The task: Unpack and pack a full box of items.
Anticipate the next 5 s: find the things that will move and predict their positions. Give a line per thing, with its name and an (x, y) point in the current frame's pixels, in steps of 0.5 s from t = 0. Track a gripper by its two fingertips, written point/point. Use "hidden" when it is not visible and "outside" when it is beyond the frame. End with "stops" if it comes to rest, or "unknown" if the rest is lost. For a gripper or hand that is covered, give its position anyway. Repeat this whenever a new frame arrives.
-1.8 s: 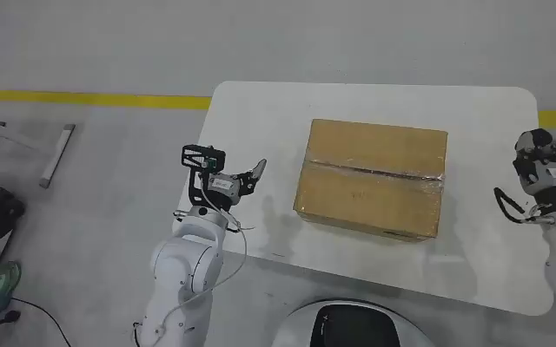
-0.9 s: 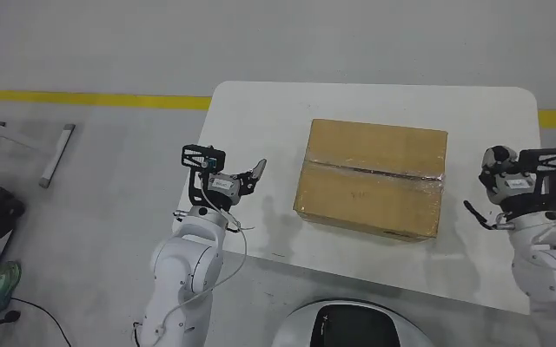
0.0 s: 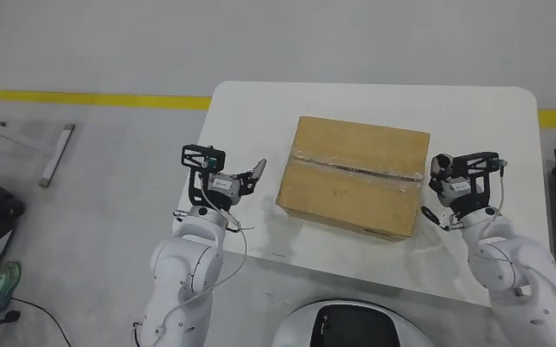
clear packing tape strip: (356, 170) (351, 169) (347, 169) (347, 169) (347, 169) (347, 169) (347, 169) (342, 167) (339, 166) (264, 125) (217, 120)
robot's left gripper: (209, 151)/(268, 164) (255, 152)/(310, 187) (264, 152)/(318, 192) (337, 160)/(371, 217) (366, 163)/(379, 195) (359, 158)/(376, 210) (362, 154)/(371, 178) (361, 155)/(368, 171) (365, 161)/(365, 162) (259, 105)/(259, 105) (193, 123)/(194, 123)
robot's right gripper: (431, 158)/(432, 158) (415, 157)/(415, 157) (482, 154)/(483, 154) (493, 152)/(494, 152) (492, 150)/(493, 149) (494, 148)/(495, 148) (494, 147)/(495, 147) (492, 146)/(492, 146) (493, 145)/(493, 145) (488, 136)/(488, 136) (470, 140)/(470, 140)

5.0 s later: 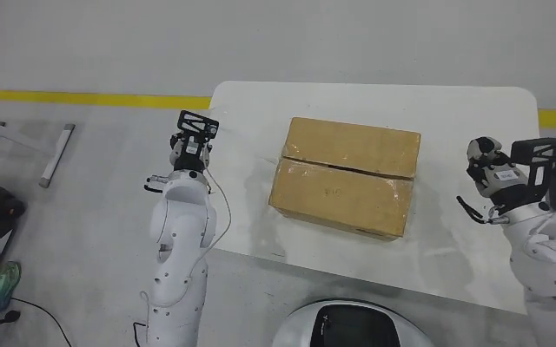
clear packing tape strip: (217, 120) (229, 143) (225, 141) (220, 138) (218, 140) (230, 150) (243, 161) (248, 165) stops
robot's left gripper: (193, 123)/(194, 123) (147, 133)/(205, 140) (147, 138)/(204, 132) (134, 139)/(192, 131) (133, 140)/(189, 129) (140, 130)/(202, 127) (245, 124)/(306, 151) (316, 134)/(360, 182) (311, 126)/(343, 173) (320, 126)/(343, 161) (337, 149)/(338, 151)
robot's right gripper: (470, 140)/(470, 140) (457, 145)/(457, 144) (452, 141)/(452, 141) (411, 161)/(411, 161) (408, 163)/(409, 163) (429, 150)/(429, 150) (453, 145)/(454, 145) (474, 146)/(474, 146) (477, 145)/(478, 145) stops

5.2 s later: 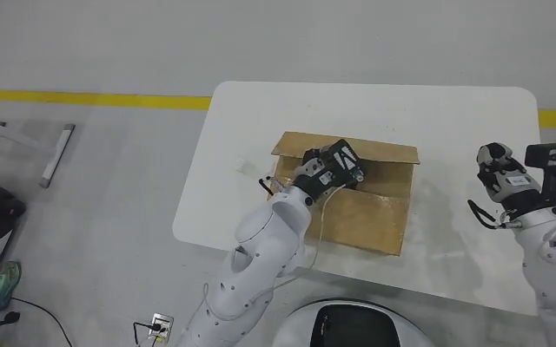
brown cardboard box: (341, 188) (339, 175) (337, 168) (337, 168) (337, 168) (337, 168) (337, 169) (338, 171) (339, 170) (337, 158) (339, 159)
clear packing tape strip: (248, 167) (246, 167) (246, 167) (246, 167) hidden hidden hidden hidden hidden hidden (249, 180)
robot's left gripper: (334, 145)/(338, 150) (303, 68)/(343, 117) (311, 70)/(341, 118) (305, 67)/(341, 114) (252, 89)/(306, 128) (212, 118)/(274, 146) (212, 118)/(274, 146) (212, 118)/(274, 146) (212, 118)/(274, 146) (234, 115)/(293, 151) (274, 141)/(318, 190)
robot's right gripper: (480, 146)/(480, 146) (484, 147)/(484, 147) (486, 148)/(486, 148) (483, 144)/(483, 144) (438, 168)/(438, 168) (419, 197)/(419, 197) (392, 192)/(402, 178) (389, 202)/(397, 189) (395, 211)/(395, 210) (411, 192)/(411, 191) (414, 198)/(419, 190)

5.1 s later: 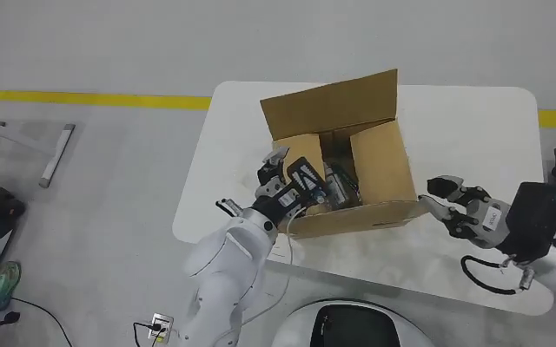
brown cardboard box: (339, 159) (340, 165) (342, 177) (342, 177) (330, 184) (330, 184) (334, 186) (338, 188) (330, 189) (314, 188) (311, 188)
clear plastic water bottle: (323, 194) (323, 194) (323, 194) (323, 194) (313, 195) (313, 195) (316, 195) (319, 194) (307, 192) (285, 188) (281, 187)
small white spray bottle: (335, 186) (335, 186) (335, 186) (335, 186) (328, 187) (328, 187) (332, 187) (337, 188) (326, 189) (304, 189) (314, 188)
green-handled adjustable wrench: (352, 186) (352, 186) (352, 186) (352, 186) (341, 189) (341, 189) (345, 190) (349, 191) (343, 191) (331, 192) (328, 193)
robot's left gripper: (276, 143)/(319, 194) (292, 158)/(328, 217) (265, 146)/(310, 200) (268, 145)/(315, 194) (268, 145)/(315, 194) (286, 152)/(321, 197) (278, 154)/(299, 181) (294, 162)/(296, 163) (226, 131)/(278, 165) (196, 118)/(255, 151) (223, 123)/(272, 163)
robot's right gripper: (416, 200)/(428, 180) (419, 182)/(419, 182) (397, 242)/(397, 241) (428, 183)/(428, 183) (403, 212)/(403, 212) (433, 184)/(434, 183) (421, 174)/(421, 173) (416, 173)/(416, 173) (395, 188)/(395, 187) (394, 180)/(394, 179) (393, 178)/(393, 177)

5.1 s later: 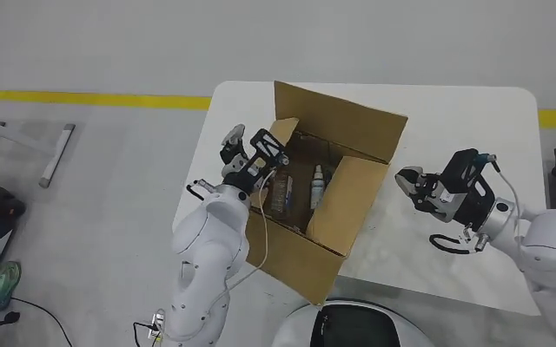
brown cardboard box: (311, 188) (313, 189) (326, 195) (341, 206) (340, 206) (338, 206) (337, 206) stops
clear plastic water bottle: (281, 187) (281, 188) (292, 192) (322, 200) (325, 202) (328, 204) (328, 205) (327, 205) (318, 206) (313, 207) (313, 207)
small white spray bottle: (317, 188) (311, 189) (320, 193) (342, 200) (345, 201) (347, 201) (347, 202) (346, 202) (337, 201) (332, 201) (332, 201)
green-handled adjustable wrench: (328, 193) (329, 193) (337, 196) (354, 203) (357, 203) (360, 202) (360, 202) (358, 202) (351, 200) stops
robot's left gripper: (231, 126)/(277, 167) (265, 151)/(276, 163) (286, 165)/(286, 166) (280, 157)/(280, 157) (263, 152)/(266, 154) (198, 131)/(253, 157) (188, 144)/(244, 168) (179, 132)/(242, 157) (181, 121)/(250, 149) (287, 144)/(345, 188) (313, 166)/(365, 211)
robot's right gripper: (393, 177)/(393, 177) (394, 178)/(394, 177) (399, 175)/(400, 174) (402, 180)/(402, 179) (382, 205)/(382, 205) (400, 180)/(400, 179) (411, 156)/(411, 156) (439, 191)/(439, 191) (402, 174)/(402, 174) (437, 177)/(438, 177) (444, 178)/(444, 178)

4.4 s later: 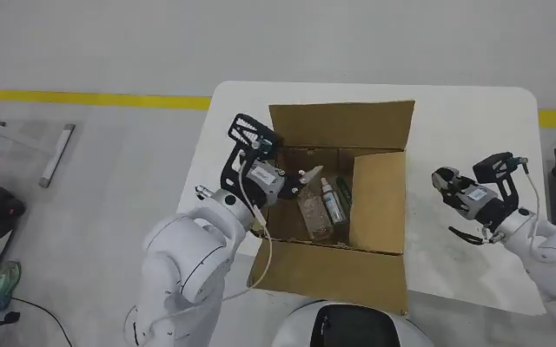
brown cardboard box: (334, 204) (334, 204) (334, 204) (334, 204) (334, 204) (332, 202) (336, 202) (341, 202) (346, 202) stops
robot's left gripper: (261, 132)/(323, 172) (313, 166)/(365, 211) (332, 184)/(383, 210) (332, 203)/(375, 205) (350, 218)/(389, 217) (364, 204)/(401, 202) (414, 205)/(469, 231) (420, 220)/(477, 252) (409, 213)/(464, 242) (306, 181)/(358, 203) (297, 182)/(347, 203)
robot's right gripper: (430, 175)/(431, 175) (443, 179)/(443, 178) (431, 190)/(432, 190) (412, 206)/(412, 206) (400, 207)/(400, 207) (410, 195)/(419, 189) (474, 178)/(486, 172) (474, 177)/(477, 173) (448, 182)/(448, 182) (449, 180)/(449, 180) (451, 177)/(451, 177)

